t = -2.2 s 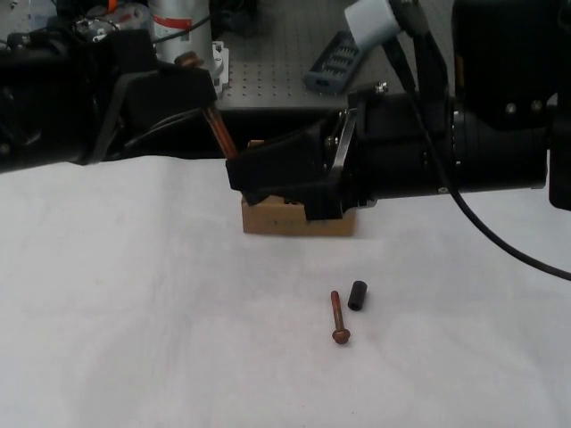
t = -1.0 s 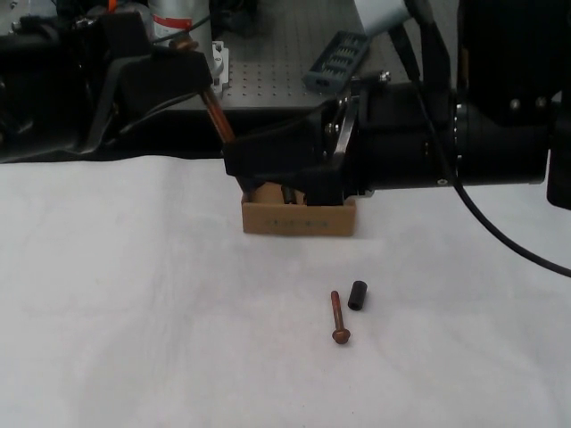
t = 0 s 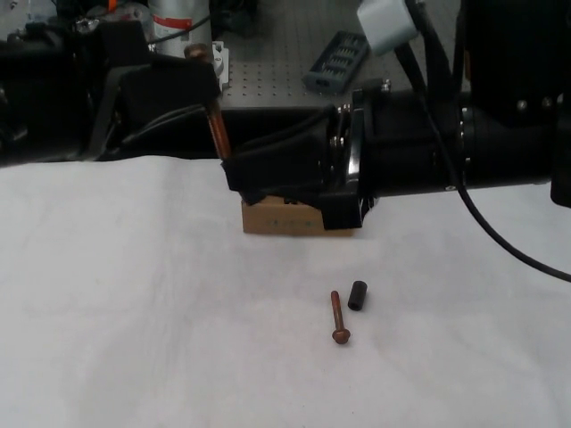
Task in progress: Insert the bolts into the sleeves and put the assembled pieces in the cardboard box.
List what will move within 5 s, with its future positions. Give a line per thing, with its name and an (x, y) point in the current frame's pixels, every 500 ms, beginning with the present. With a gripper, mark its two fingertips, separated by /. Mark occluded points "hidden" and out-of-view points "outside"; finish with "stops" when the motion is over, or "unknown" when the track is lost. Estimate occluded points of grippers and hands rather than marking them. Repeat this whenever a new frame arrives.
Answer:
copper bolt: (212, 106) (215, 121) (209, 98) (211, 88) (213, 82) (214, 75) (216, 74) (220, 80) (223, 86) (230, 98) (243, 117)
black sleeve: (244, 182) (271, 149) (265, 178) (257, 155) (252, 157) (247, 159) (244, 157) (245, 150) (246, 142) (249, 139) (252, 141)
robot's left gripper: (206, 81)/(211, 77) (205, 96)/(210, 92) (197, 68)/(203, 65) (199, 54)/(204, 50) (199, 45)/(204, 41) (202, 41)/(207, 37) (202, 41)/(207, 37) (205, 44)/(210, 39) (208, 63)/(213, 59) (211, 66)/(216, 62) (225, 91)/(229, 89)
robot's right gripper: (234, 160)/(240, 155) (262, 136)/(268, 131) (256, 162)/(261, 158) (249, 133)/(254, 131) (241, 138)/(246, 137) (231, 143)/(236, 140) (233, 134)/(239, 132) (233, 121)/(238, 119) (237, 117)/(243, 115) (243, 112)/(248, 110) (242, 117)/(246, 115)

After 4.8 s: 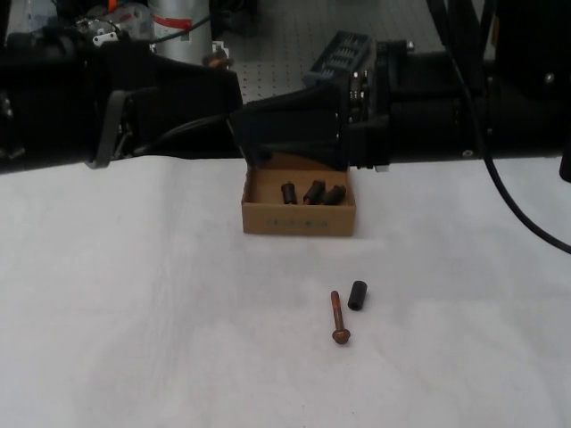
copper bolt: (238, 111) (253, 134) (262, 145) (273, 143) (285, 149) (295, 186) (301, 201) (301, 202) (305, 202) stops
black sleeve: (251, 142) (254, 136) (256, 133) (268, 132) (282, 139) (292, 178) (302, 196) (302, 197) (308, 197) stops
assembled bolt and black sleeve: (289, 197) (289, 197) (289, 197) (289, 197) (289, 197) (287, 197) (277, 198) (277, 198) (285, 197) stops
assembled bolt and black sleeve: (313, 195) (313, 195) (313, 195) (313, 195) (313, 195) (313, 195) hidden (324, 197) stops
robot's left gripper: (221, 88)/(225, 85) (224, 94)/(238, 89) (218, 97)/(245, 82) (49, 117)/(92, 117) outside outside outside outside outside stops
robot's right gripper: (241, 115)/(246, 113) (242, 115)/(246, 113) (253, 113)/(258, 111) (278, 103)/(283, 103) (280, 140)/(285, 141) (289, 179)/(296, 179) (296, 190)/(317, 191) (357, 206)/(384, 201) (416, 313)/(447, 301) (422, 311)/(457, 306) (365, 300)/(398, 306)

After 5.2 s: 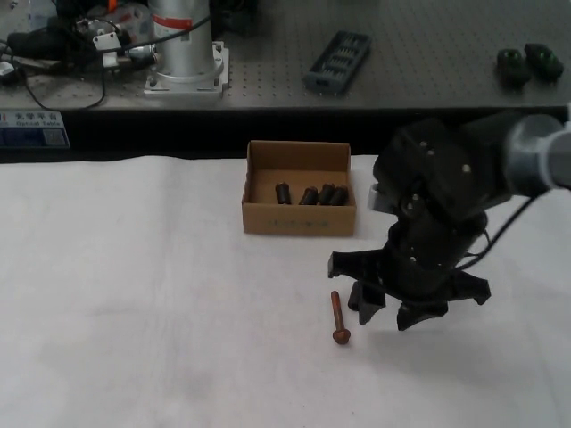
black sleeve: (357, 295) (357, 295) (357, 295) (357, 295) (359, 297) (398, 309) (447, 324) (510, 346) (554, 364) (556, 368) (558, 370)
robot's left gripper: outside outside outside outside outside outside (126, 196)/(161, 206) (283, 285)/(312, 282) (336, 302)/(362, 297) (339, 315)/(365, 311) (346, 322)/(371, 317)
robot's right gripper: (365, 317)/(397, 323) (350, 286)/(372, 294) (345, 275)/(367, 284) (348, 297)/(369, 305) (352, 299)/(365, 304) (354, 304)/(363, 307) (413, 309)/(424, 308) (524, 351)/(536, 349) (555, 366)/(568, 364) stops

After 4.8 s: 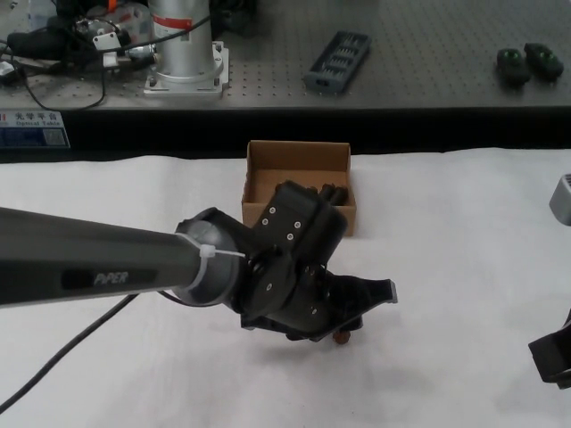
copper bolt: (339, 318) (330, 321) (321, 324) (306, 332) (282, 348) (259, 364) (245, 374) stops
black sleeve: (558, 370) (558, 370) (558, 371) (556, 368) (551, 359) (545, 351) (543, 348) (553, 364) (556, 368) stops
robot's left gripper: (347, 317)/(372, 313) (349, 325)/(366, 322) (359, 329)/(374, 327) (304, 343)/(315, 354) (250, 356)/(240, 370) (273, 342)/(238, 360) (263, 308)/(248, 348) (245, 283)/(288, 283) (223, 387)/(260, 358) (245, 387)/(274, 359) (241, 368)/(267, 342)
robot's right gripper: (556, 367)/(569, 364) (556, 367)/(568, 364) (556, 367)/(568, 364) (556, 367)/(568, 364) (554, 365)/(565, 360) (537, 337)/(547, 331) (540, 343)/(551, 337) (555, 366)/(566, 361) stops

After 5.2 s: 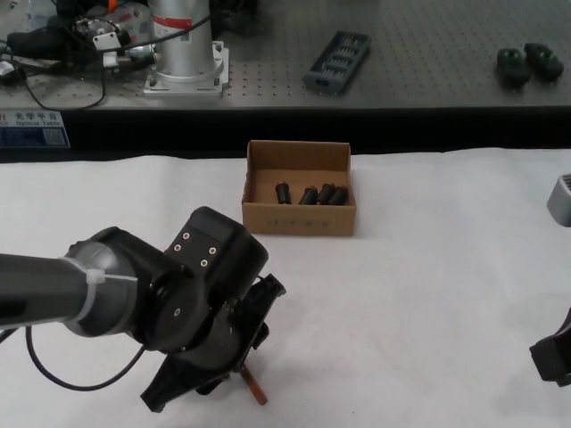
copper bolt: (245, 374) (262, 380) (224, 316) (211, 176) (201, 121) (204, 116) (214, 121) (227, 129) (240, 134) (239, 134) (235, 134)
black sleeve: (557, 368) (557, 368) (501, 337) (376, 292) (277, 244) (247, 225) (239, 213) (235, 209) (234, 209) (235, 218) (235, 220)
robot's left gripper: (241, 369)/(265, 345) (258, 368)/(270, 356) (226, 301)/(240, 292) (208, 141)/(219, 129) (189, 87)/(199, 75) (194, 83)/(204, 71) (206, 89)/(214, 77) (216, 94)/(224, 82) (238, 97)/(247, 86) (230, 96)/(240, 86) (230, 96)/(240, 86)
robot's right gripper: (555, 365)/(567, 362) (555, 365)/(567, 362) (483, 319)/(493, 317) (354, 284)/(361, 282) (258, 239)/(265, 239) (241, 214)/(247, 213) (234, 211)/(240, 210) (232, 204)/(237, 203) (229, 201)/(234, 200) (231, 221)/(236, 220) (231, 221)/(236, 220)

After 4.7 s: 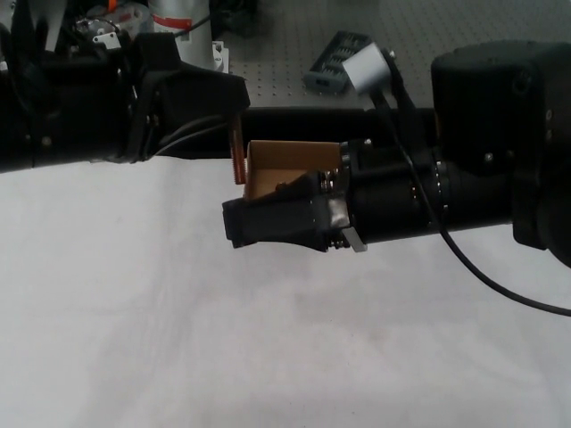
copper bolt: (235, 134) (236, 135) (237, 129) (243, 143) (244, 155) (249, 184) (261, 212) (279, 191) (301, 151) (300, 172) (294, 190)
black sleeve: (236, 224) (235, 217) (247, 203) (250, 200) (250, 202) (250, 202) (256, 197) (275, 177) (300, 140) (298, 162) (293, 185)
robot's left gripper: (230, 96)/(240, 86) (230, 96)/(240, 86) (230, 94)/(239, 84) (237, 111)/(246, 102) (238, 122)/(247, 113) (247, 146)/(263, 132) (244, 144)/(261, 130) (124, 148)/(139, 133) outside/(1, 103) outside outside
robot's right gripper: (231, 222)/(236, 221) (231, 210)/(237, 210) (246, 197)/(251, 196) (244, 199)/(249, 198) (245, 199)/(250, 198) (243, 197)/(248, 195) (243, 197)/(248, 195) (307, 133)/(312, 134) (301, 123)/(307, 125) (296, 162)/(302, 163) (291, 164)/(309, 167)

